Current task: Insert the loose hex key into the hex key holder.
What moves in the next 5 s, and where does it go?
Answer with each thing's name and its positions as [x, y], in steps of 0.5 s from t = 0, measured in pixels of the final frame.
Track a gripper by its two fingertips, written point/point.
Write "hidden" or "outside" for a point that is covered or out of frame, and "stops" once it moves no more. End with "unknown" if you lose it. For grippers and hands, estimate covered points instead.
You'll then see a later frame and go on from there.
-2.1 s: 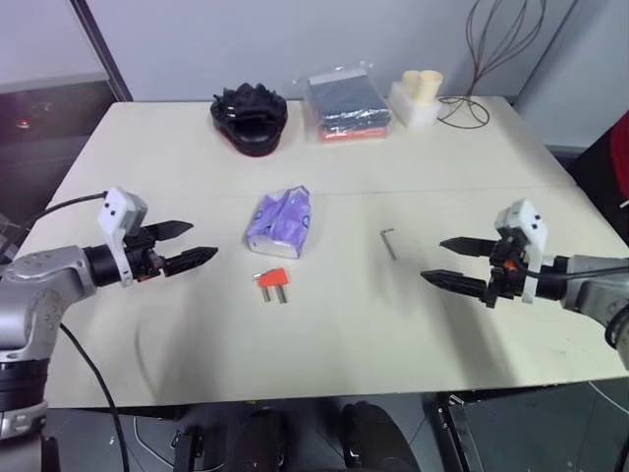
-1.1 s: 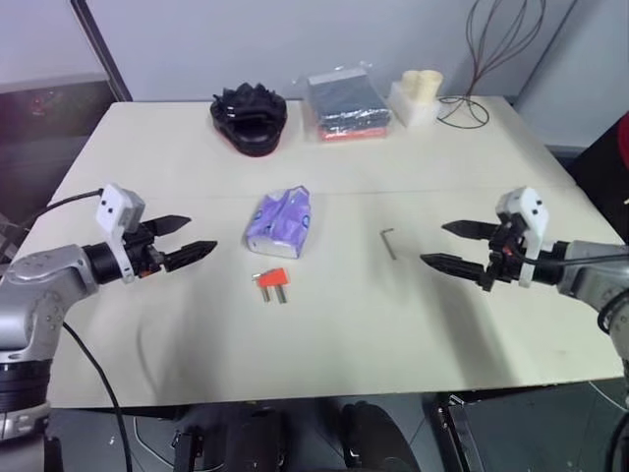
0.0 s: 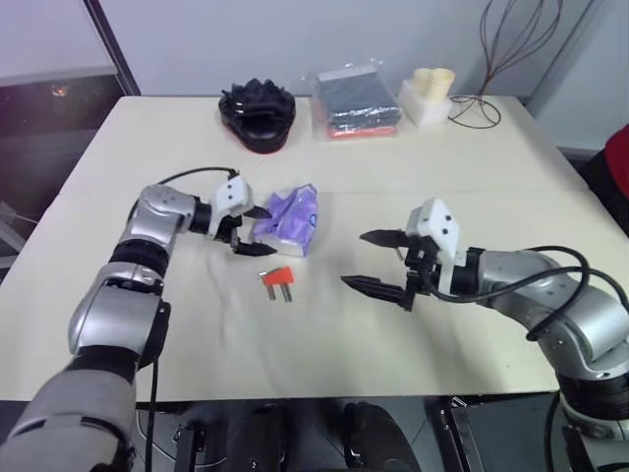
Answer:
purple tissue pack: [285, 222] [297, 223] [244, 173] [176, 192] [135, 221] [124, 222] [110, 224] [106, 226] [100, 233] [102, 231] [104, 229]
orange hex key holder: [277, 279] [279, 278] [276, 278] [278, 278] [279, 277] [279, 277] [272, 278] [271, 279] [261, 284] [273, 251] [294, 205]
left gripper: [272, 215]/[278, 251] [275, 233]/[284, 243] [235, 189]/[242, 196] [168, 206]/[186, 217] [130, 218]/[162, 237] [160, 179]/[191, 214] [224, 247]/[239, 281] [221, 253]/[236, 289] [214, 256]/[233, 290] [210, 239]/[232, 270] [243, 205]/[263, 232]
right gripper: [359, 237]/[340, 278] [367, 230]/[345, 269] [371, 195]/[341, 230] [359, 192]/[332, 229] [357, 199]/[333, 236] [363, 216]/[346, 254] [307, 235]/[299, 275] [286, 247]/[283, 288] [269, 263]/[270, 292] [281, 239]/[282, 258] [303, 192]/[303, 213]

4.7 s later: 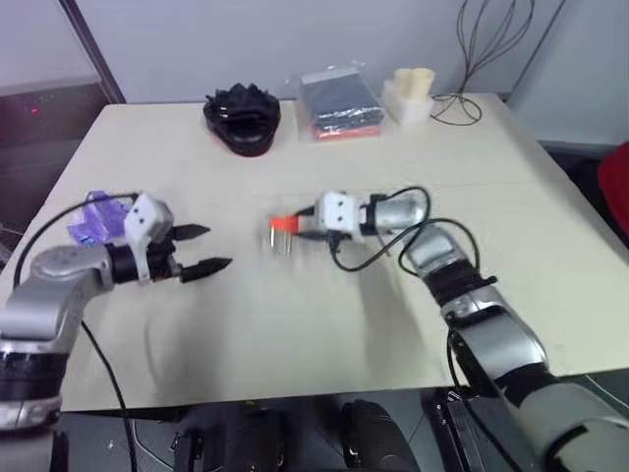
orange hex key holder: [284, 227] [300, 191] [312, 163] [312, 171] [311, 171] [300, 174] [301, 207] [297, 219] [292, 210] [300, 195] [313, 164]
metal hex key: hidden hidden [379, 240] [379, 240] [379, 240] [379, 240] [387, 242] [385, 242] [385, 242] [373, 151] [355, 97]
left gripper: [210, 229]/[233, 260] [264, 189]/[283, 214] [309, 156]/[325, 177] [322, 163]/[329, 171] [321, 165]/[328, 172] [309, 169]/[316, 177] [311, 203]/[317, 210] [307, 216]/[313, 223] [303, 206]/[309, 213] [310, 191]/[317, 198] [323, 158]/[330, 165]
right gripper: [293, 214]/[293, 234] [310, 178]/[310, 199] [324, 150]/[323, 173] [321, 158]/[322, 181] [321, 157]/[320, 184] [389, 186]/[363, 218] [389, 219]/[363, 249] [379, 208]/[362, 238] [377, 234]/[372, 243] [367, 131]/[362, 136] [356, 68]/[350, 71]

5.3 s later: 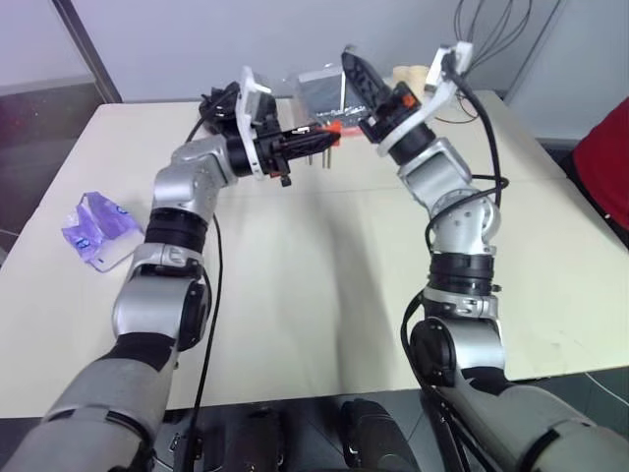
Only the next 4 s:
purple tissue pack: [102, 231] [102, 231] [102, 231] [102, 231] [102, 231] [103, 230] [108, 228] [112, 226] [115, 225]
orange hex key holder: [323, 137] [323, 138] [320, 139] [316, 140] [315, 137] [315, 143] [300, 195] [279, 251] [276, 269]
metal hex key: [343, 84] [335, 95] [336, 99] [332, 108] [328, 129] [324, 148] [311, 198] [291, 254] [288, 268]
left gripper: [333, 129]/[341, 136] [333, 129]/[340, 136] [329, 130]/[337, 136] [326, 132]/[334, 138] [325, 129]/[333, 135] [324, 135]/[331, 140] [308, 187]/[315, 192] [288, 242]/[293, 246] [287, 265]/[299, 261]
right gripper: [348, 51]/[342, 54] [338, 64]/[332, 67] [341, 70]/[336, 73] [339, 84]/[333, 87] [331, 110]/[320, 114] [347, 126]/[317, 139] [381, 166]/[356, 196] [357, 215]/[340, 255] [358, 227]/[342, 268]

